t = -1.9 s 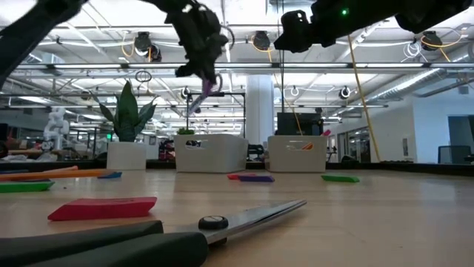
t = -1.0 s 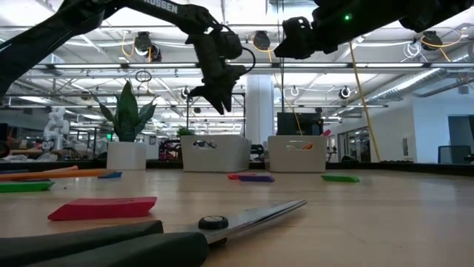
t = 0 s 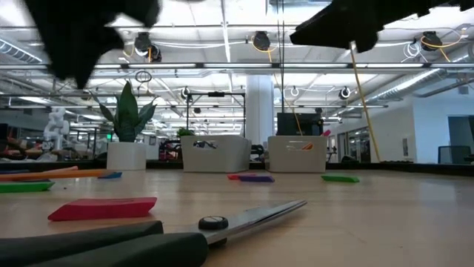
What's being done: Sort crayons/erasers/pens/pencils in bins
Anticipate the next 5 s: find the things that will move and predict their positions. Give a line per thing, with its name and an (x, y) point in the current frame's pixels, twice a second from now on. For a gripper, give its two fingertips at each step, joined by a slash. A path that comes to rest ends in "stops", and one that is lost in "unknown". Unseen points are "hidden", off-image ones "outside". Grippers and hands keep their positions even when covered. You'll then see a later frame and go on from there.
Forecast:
orange pencil with pink eraser cap: (52, 175) (52, 175) (53, 175) (78, 150) (162, 47) (185, 28) (212, 27) (253, 50) (276, 78) (289, 111) (301, 144)
robot's left gripper: (81, 94)/(63, 88) (28, 165)/(0, 169) outside (22, 170)/(19, 171) (174, 60)/(173, 59) (204, 42)/(203, 41) (201, 10)/(200, 8) (185, 42)/(177, 32) (176, 78)/(173, 66) (162, 90)/(164, 79) (83, 145)/(104, 142)
robot's right gripper: (289, 41)/(297, 33) (283, 36)/(288, 33) (282, 36)/(287, 34) (287, 32)/(291, 33) (252, 62)/(257, 70) (180, 3)/(192, 17) outside (227, 19)/(228, 20) (298, 110)/(299, 110) (308, 132)/(311, 132) (294, 78)/(300, 81)

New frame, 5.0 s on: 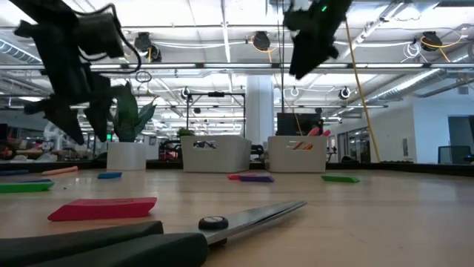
orange pencil with pink eraser cap: (61, 171) (61, 171) (61, 171) (64, 171) (110, 134) (184, 72) (233, 70) (266, 107) (271, 113) (329, 166) (344, 179)
robot's left gripper: (83, 145)/(104, 142) (82, 158)/(97, 158) (55, 163)/(71, 165) (57, 176)/(67, 176) (99, 159)/(100, 159) (198, 71)/(199, 71) (215, 22)/(215, 22) (216, 40)/(216, 40) (214, 62)/(214, 61) (245, 104)/(248, 101) (246, 123)/(249, 124)
robot's right gripper: (294, 78)/(300, 81) (305, 64)/(306, 70) (316, 85)/(315, 89) (320, 74)/(318, 80) (316, 83)/(314, 88) (261, 71)/(265, 75) (219, 12)/(223, 21) (235, 60)/(236, 61) (233, 55)/(233, 55) (234, 56)/(234, 56) (361, 111)/(364, 114)

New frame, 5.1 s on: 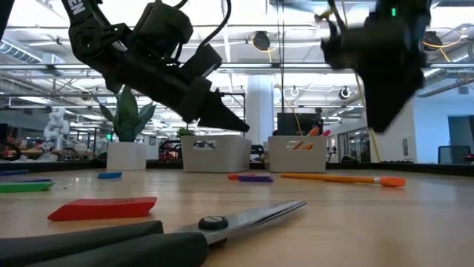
orange pencil with pink eraser cap: (344, 179) (344, 179) (302, 108) (305, 114) (310, 133) (306, 142) stops
purple eraser: (31, 182) (31, 182) (31, 182) (31, 182) (31, 182) (31, 182) (31, 182) (31, 182) (33, 182) (38, 182) (43, 177)
robot's left gripper: (244, 127)/(247, 128) (241, 134)/(243, 136) (215, 97)/(216, 95) (182, 93)/(184, 94) (169, 75)/(168, 70) (134, 72)/(113, 48) (7, 122)/(21, 120) (14, 156)/(44, 155) (7, 188)/(40, 189) (5, 196)/(14, 198) (15, 129)/(19, 128)
robot's right gripper: (371, 129)/(377, 131) (373, 188)/(380, 186) (336, 132)/(337, 132) (333, 101)/(333, 101) (322, 122)/(325, 122) (282, 74)/(285, 77) (283, 66)/(280, 69) (287, 59)/(282, 63) (300, 74)/(293, 77) (305, 84)/(298, 87) (307, 76)/(300, 81)

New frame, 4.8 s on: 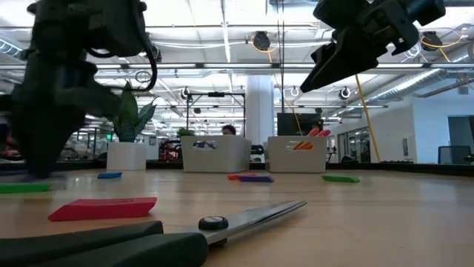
robot's left gripper: (39, 174)/(43, 174) outside outside outside (46, 98)/(35, 86) (44, 176)/(28, 178) (28, 192)/(9, 198) (18, 160)/(16, 160) outside outside/(7, 164) outside
robot's right gripper: (309, 85)/(302, 88) (290, 49)/(285, 58) (292, 49)/(286, 57) (298, 49)/(290, 55) (296, 45)/(288, 52) (283, 47)/(279, 54) stops

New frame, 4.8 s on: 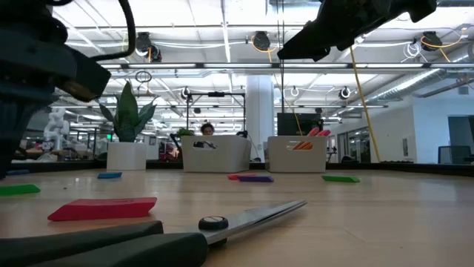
green eraser: (15, 190) (16, 190) (17, 176) hidden hidden hidden hidden hidden hidden hidden hidden
robot's right gripper: (284, 48)/(280, 55) (285, 51)/(281, 57) (285, 51)/(281, 57) (283, 48)/(279, 55) (284, 50)/(280, 56) (283, 52)/(279, 57) (279, 62)/(276, 68) (275, 67)/(274, 73) stops

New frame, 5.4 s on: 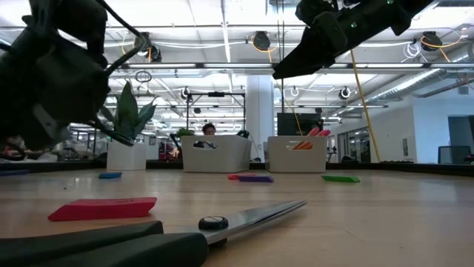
robot's left gripper: outside outside outside outside outside outside outside outside (25, 147)/(22, 149) (14, 157)/(13, 167) (11, 171)/(10, 178)
robot's right gripper: (275, 70)/(275, 76) (275, 71)/(275, 76) (279, 78)/(279, 83) (283, 84)/(282, 88) (282, 82)/(281, 86) (283, 83)/(282, 87) (285, 87)/(283, 89) (296, 100)/(294, 102) (292, 95)/(290, 98) (286, 86)/(285, 91) (302, 97)/(297, 101)

